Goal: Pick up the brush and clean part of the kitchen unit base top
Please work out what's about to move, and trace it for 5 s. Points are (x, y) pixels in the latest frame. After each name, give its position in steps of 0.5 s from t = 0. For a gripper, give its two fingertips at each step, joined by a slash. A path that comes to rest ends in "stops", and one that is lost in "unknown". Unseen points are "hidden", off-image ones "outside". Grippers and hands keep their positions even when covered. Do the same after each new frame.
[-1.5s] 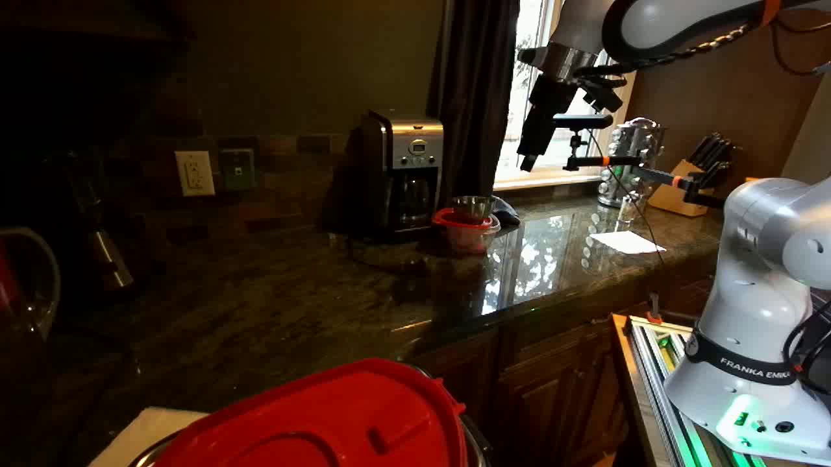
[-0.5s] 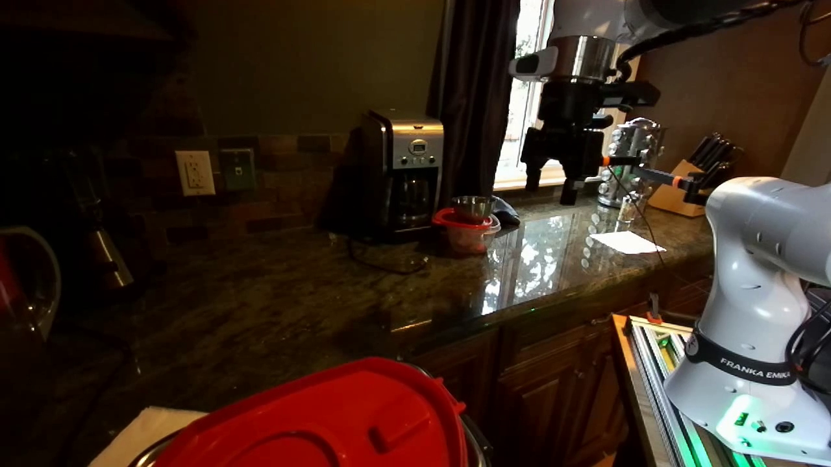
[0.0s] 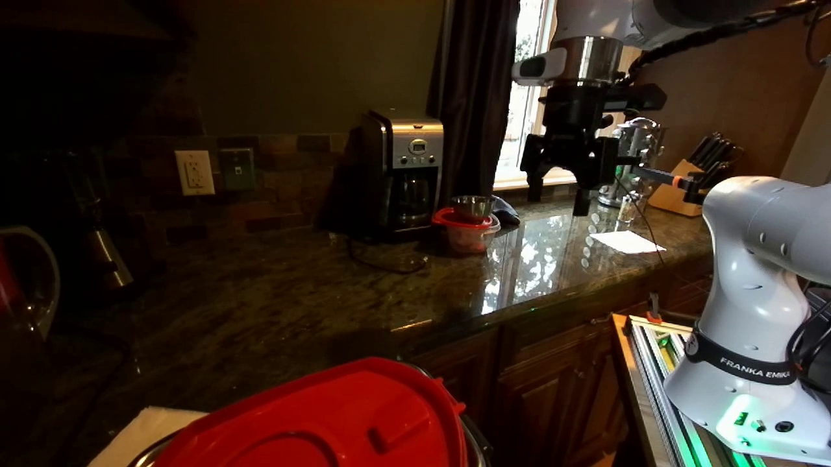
gripper: (533, 202)/(575, 215) (558, 288)/(636, 303) (557, 289)/(634, 305) (595, 359)/(688, 393) (657, 447)/outside outside outside outside outside outside outside

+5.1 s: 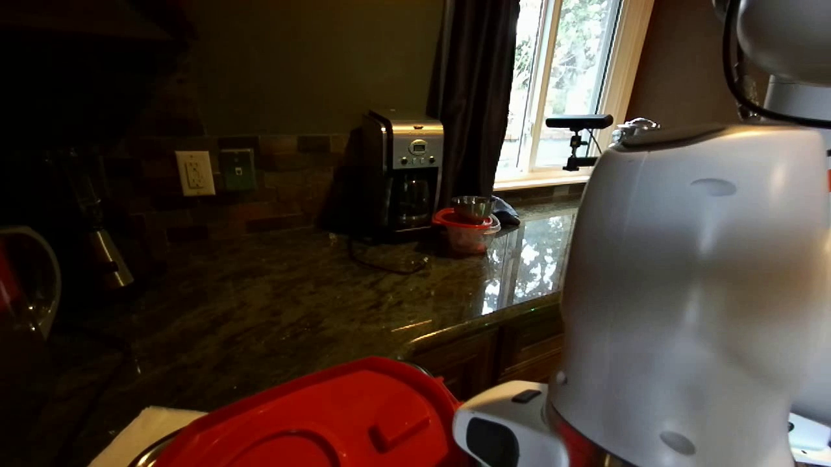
white scrub brush: hidden hidden hidden hidden hidden hidden (505, 376) (480, 343) (435, 263) (429, 247) (394, 250)
large red plastic lid: (319, 429) (312, 427) (305, 424) (299, 422) stops
gripper: outside outside outside outside outside (535, 461)/outside (491, 352)/(481, 361) (461, 314)/(449, 319) (422, 240)/(412, 240) (419, 224)/(410, 223) (377, 223)/(368, 222)

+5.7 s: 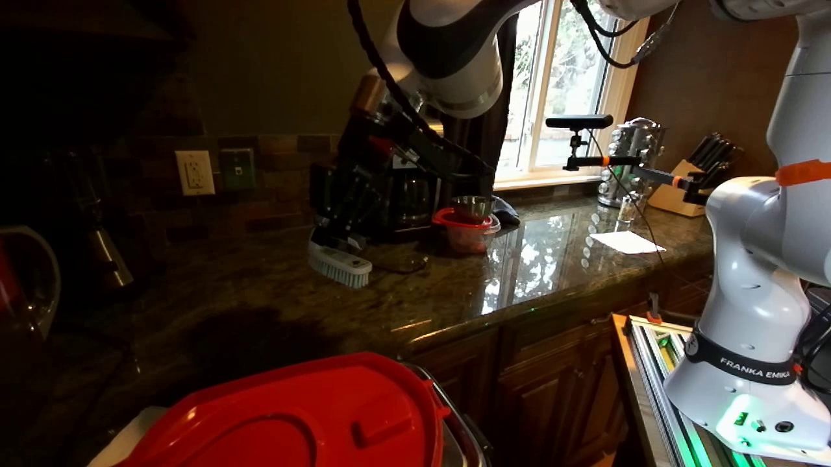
white scrub brush: (339, 259) (318, 313) (284, 349) (278, 376) (292, 345) (296, 320) (262, 318) (254, 320) (265, 325) (276, 330) (299, 301)
gripper: (330, 246)/(320, 244) (311, 301)/(301, 301) (270, 334)/(259, 334) (273, 381)/(264, 384) (277, 339)/(268, 341) (297, 306)/(289, 307) (266, 293)/(258, 292) (240, 337)/(232, 338) (245, 353)/(238, 355) (266, 328)/(258, 329) (292, 292)/(284, 292)

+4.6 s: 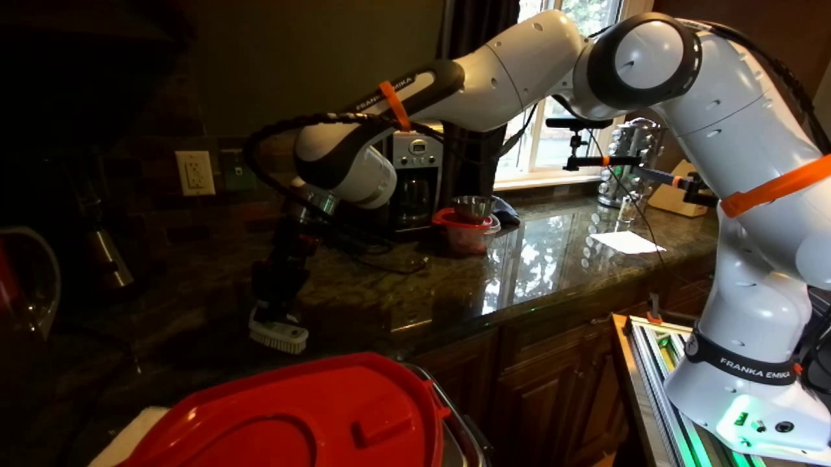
white scrub brush: (278, 331) (292, 299) (272, 300) (295, 336) (310, 356) (313, 344) (316, 323) (302, 313) (260, 326) (257, 348) (274, 330)
gripper: (270, 321)/(262, 322) (295, 286)/(287, 286) (254, 282)/(244, 279) (298, 350)/(290, 349) (301, 348)/(296, 349) (302, 344)/(299, 346) (308, 309)/(304, 312) (297, 309)/(293, 311) (242, 308)/(234, 307) (248, 337)/(237, 340) (264, 316)/(253, 317)

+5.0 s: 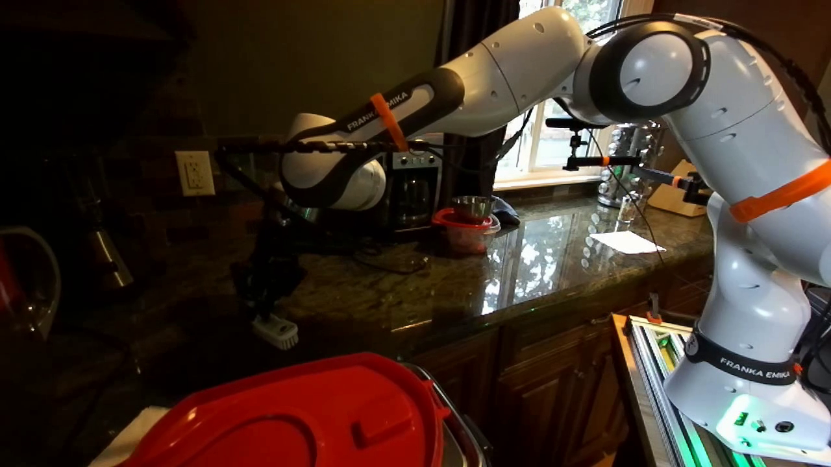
white scrub brush: (274, 330) (302, 299) (263, 314) (242, 352) (249, 349) (264, 332) (296, 301) (255, 301) (223, 348) (267, 382) (297, 357)
gripper: (264, 316)/(253, 317) (297, 286)/(287, 286) (261, 293)/(250, 291) (229, 351)/(217, 351) (236, 335)/(225, 335) (252, 322)/(242, 322) (285, 290)/(276, 291) (249, 286)/(239, 285) (209, 341)/(197, 340) (256, 397)/(247, 397) (300, 346)/(294, 348)

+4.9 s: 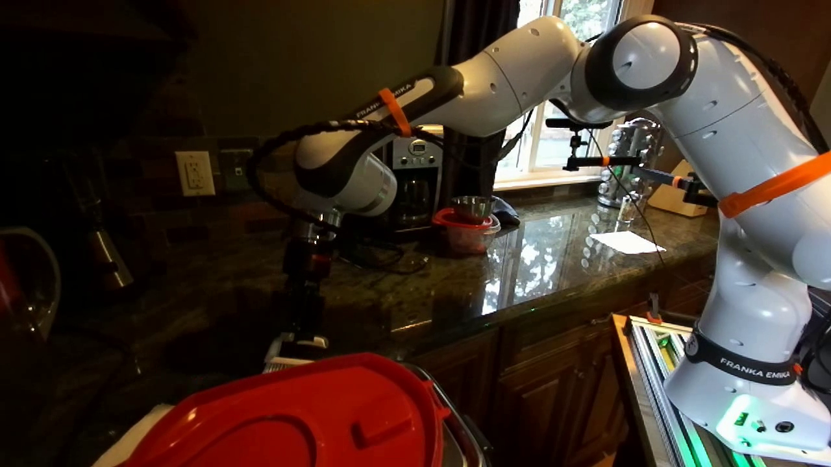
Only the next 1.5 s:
white scrub brush: (297, 358) (292, 350) (287, 341) (282, 333)
gripper: (297, 355)/(290, 357) (305, 306)/(299, 308) (301, 292)/(294, 295) (294, 299)/(279, 310)

